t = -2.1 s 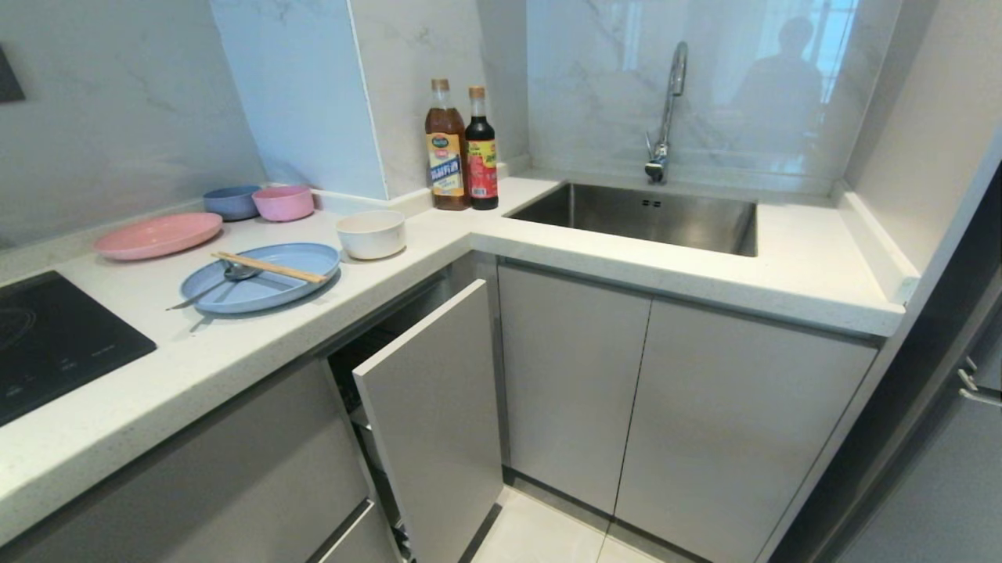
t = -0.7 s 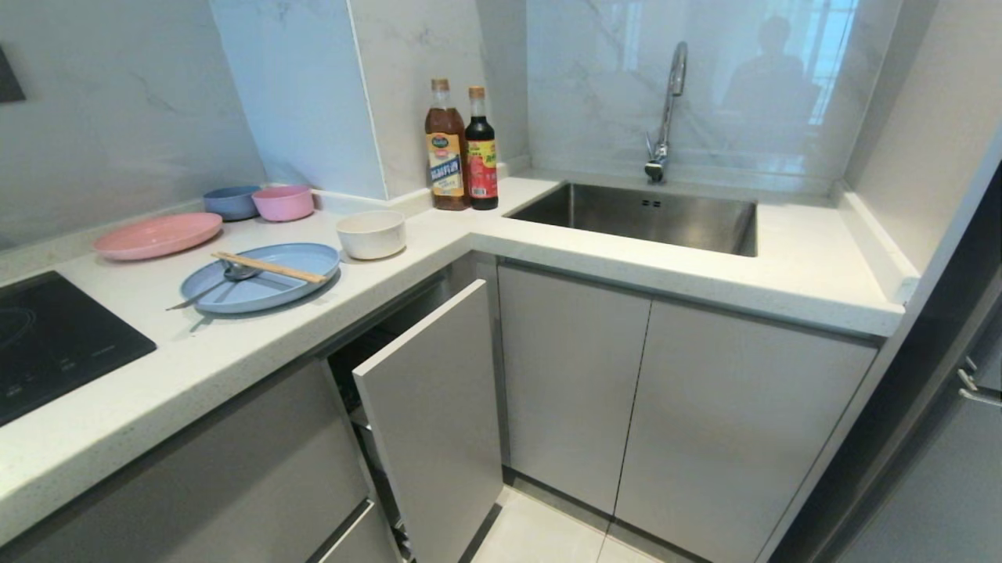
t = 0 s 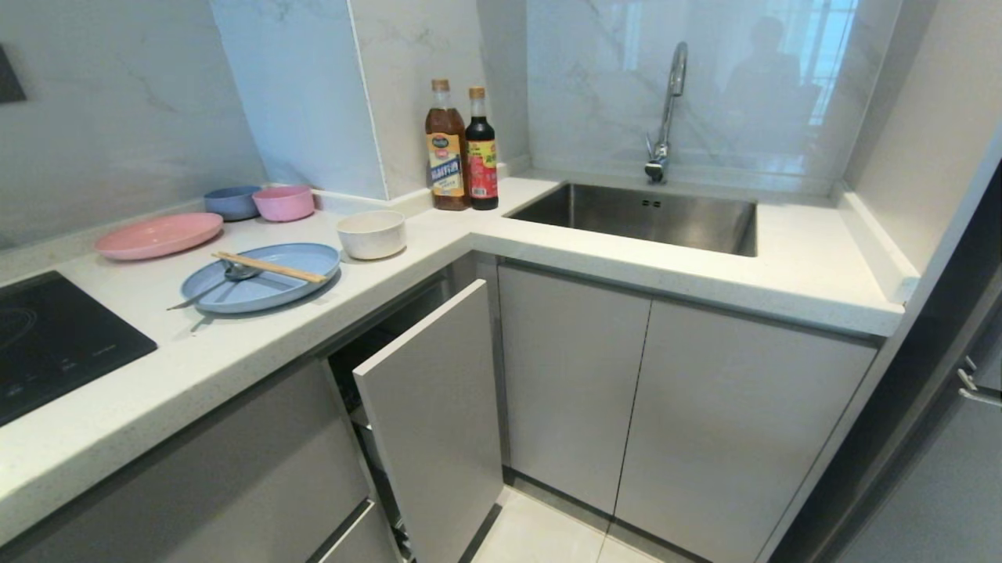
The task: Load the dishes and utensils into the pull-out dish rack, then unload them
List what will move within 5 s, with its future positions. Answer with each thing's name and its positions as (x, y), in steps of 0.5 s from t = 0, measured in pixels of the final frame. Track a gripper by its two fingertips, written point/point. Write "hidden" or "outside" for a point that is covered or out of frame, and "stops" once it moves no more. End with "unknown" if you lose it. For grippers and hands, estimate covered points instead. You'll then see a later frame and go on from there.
pull-out dish rack with grey front: (420, 425) (420, 425) (420, 425) (420, 425) (420, 425) (420, 425) (420, 425) (420, 426) (427, 429) (434, 433) (441, 437)
robot's left gripper: outside (13, 191)/(15, 192) (221, 249)/(223, 249) (307, 308)/(308, 308) (354, 325)/(355, 325) (375, 332)/(376, 332) (385, 342)/(386, 342) (388, 348)/(389, 349) (405, 353)/(406, 353) (420, 356)/(421, 357) (446, 365)/(447, 366)

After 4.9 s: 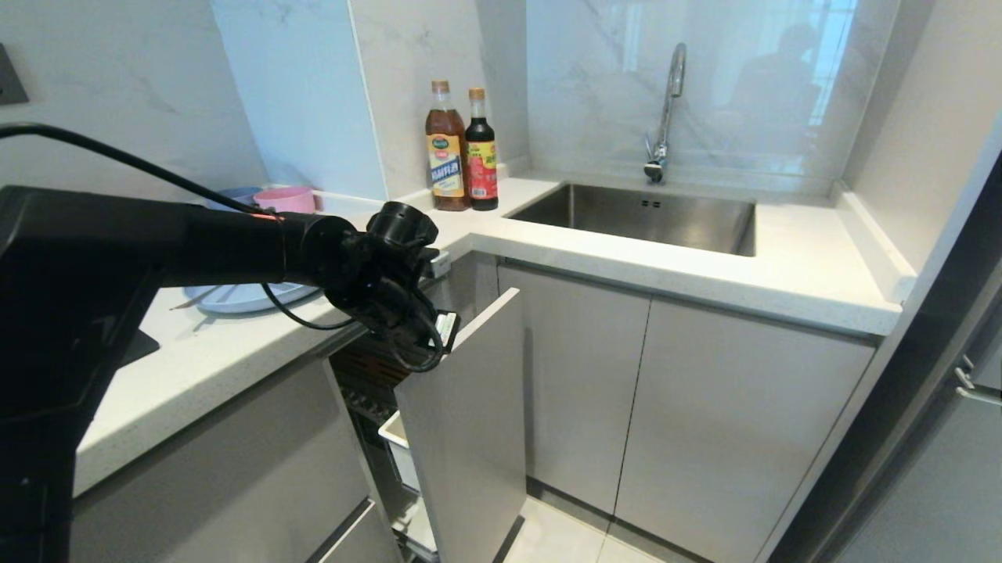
pull-out dish rack with grey front: (440, 436) (450, 440) (458, 443) (469, 446) (481, 449) (492, 452) (506, 455) (511, 457) stops
robot's left gripper: (443, 364)/(444, 364) (464, 373)/(465, 373) (485, 382)/(486, 382) (509, 392)/(510, 393) (531, 404)/(532, 405) (551, 415)/(553, 416) (574, 428)/(575, 428) (582, 432)/(583, 433) (594, 439)/(595, 440) (593, 439)/(594, 440) (588, 427)/(589, 428)

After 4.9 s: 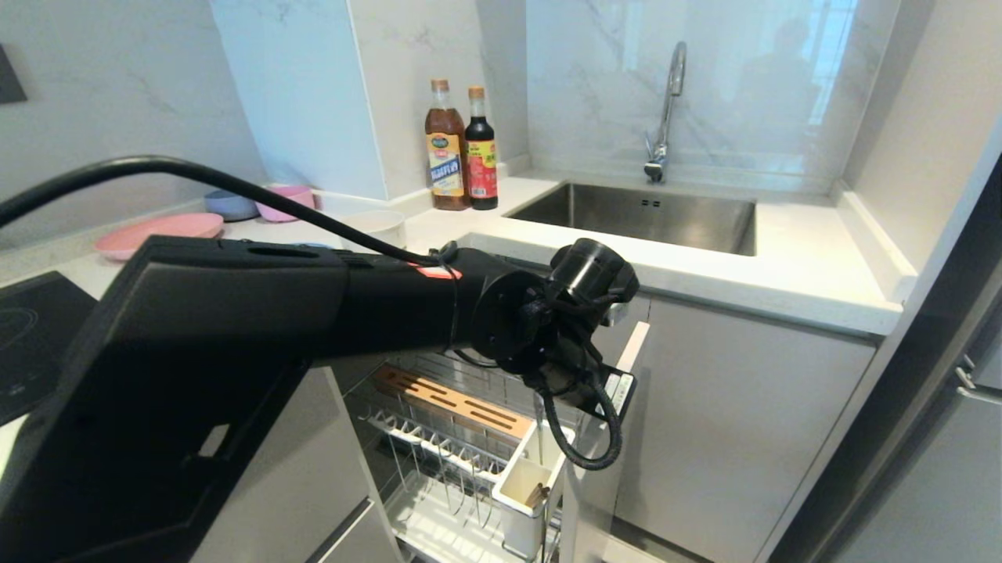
robot's left gripper: (589, 431)/(590, 432) (586, 368)/(588, 368) (566, 264)/(568, 264) (414, 103)/(416, 102) outside outside outside outside outside outside outside

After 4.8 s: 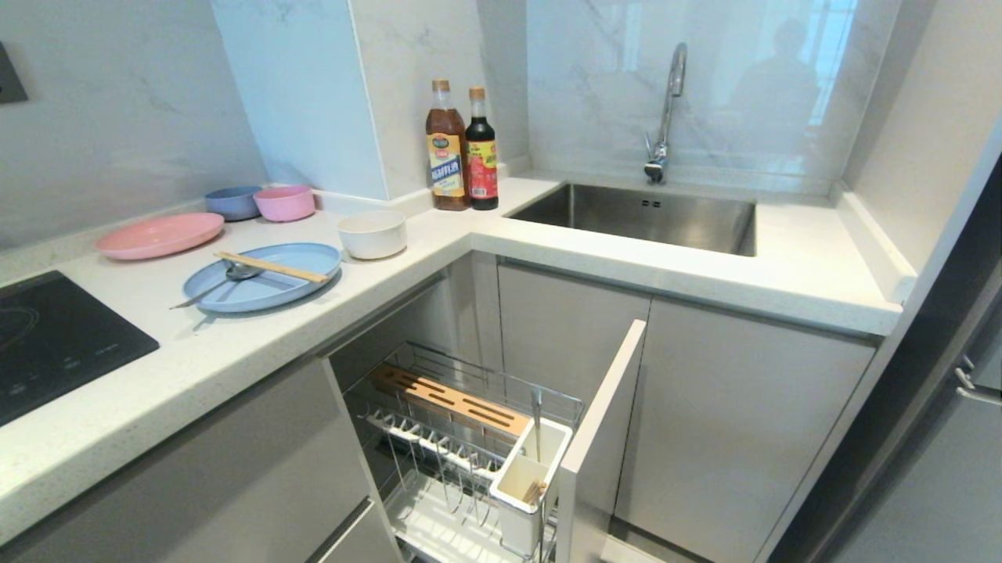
pull-out dish rack with grey front: (515, 457) (510, 450) (505, 437) (498, 421) (491, 407) (485, 397) stops
white bowl: (373, 235) (363, 221) (342, 194) (312, 160) (270, 123) (233, 93) stops
blue plate: (261, 277) (245, 267) (210, 251) (161, 231) (99, 213) (49, 201) stops
wooden chopsticks: (269, 267) (254, 257) (219, 239) (171, 218) (106, 200) (50, 186) stops
metal spoon: (219, 283) (200, 275) (160, 261) (105, 244) (43, 224) (2, 203) stops

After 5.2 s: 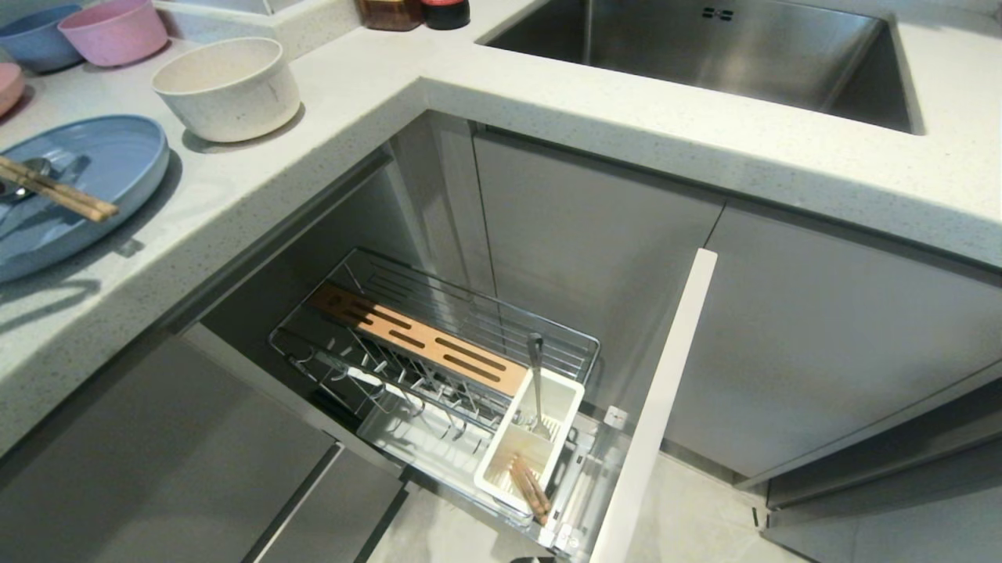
white bowl: (230, 91) (230, 91) (230, 91) (230, 91) (230, 91) (230, 91) (230, 91) (229, 91) (220, 95) (207, 96) (228, 60)
blue plate: (45, 199) (45, 199) (45, 199) (45, 199) (45, 199) (45, 199) (45, 199) (45, 199) (40, 202) (20, 214) (20, 214)
wooden chopsticks: (44, 185) (44, 185) (44, 185) (44, 185) (44, 185) (44, 185) (44, 185) (44, 185) (40, 186) (25, 191) (25, 193)
robot's left gripper: outside outside outside (192, 27)/(232, 31) (149, 8)/(256, 15) (190, 41)/(301, 27) (213, 61)/(323, 41) (222, 73)/(331, 53) (256, 80)/(309, 72) (277, 70)/(281, 69) (286, 10)/(290, 9)

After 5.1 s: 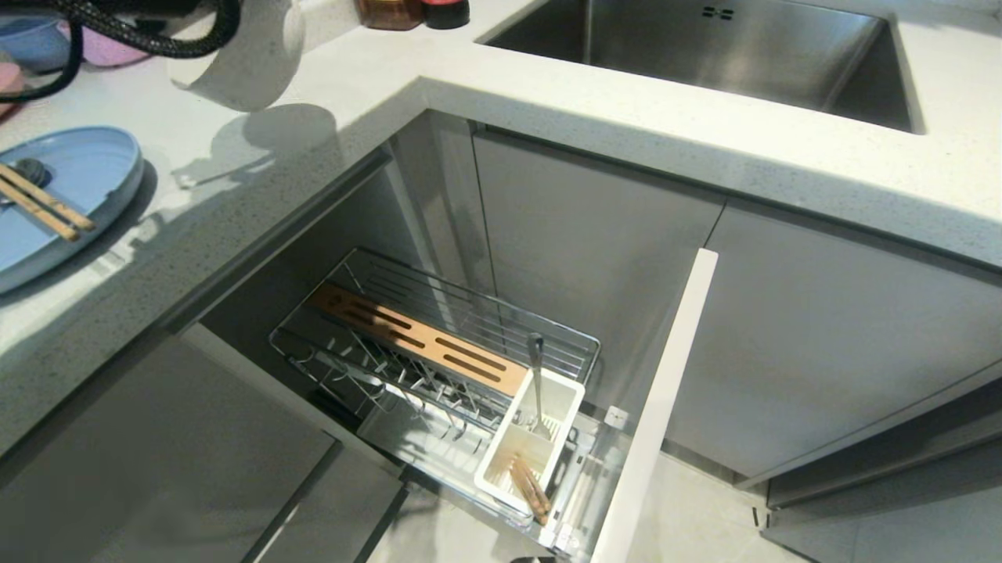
white bowl: (233, 50) (355, 16) (463, 85) (493, 189) (486, 230) (481, 247) (483, 277) (481, 284) (479, 288) (482, 298) (484, 308)
robot's left gripper: outside outside (513, 2)/outside (520, 152)/(522, 149) (496, 192)/(497, 190) (480, 204)/(481, 202) (479, 254)/(479, 252) (468, 253)/(469, 251) (472, 263)/(472, 261) (481, 274)/(481, 273) (481, 282)/(482, 280)

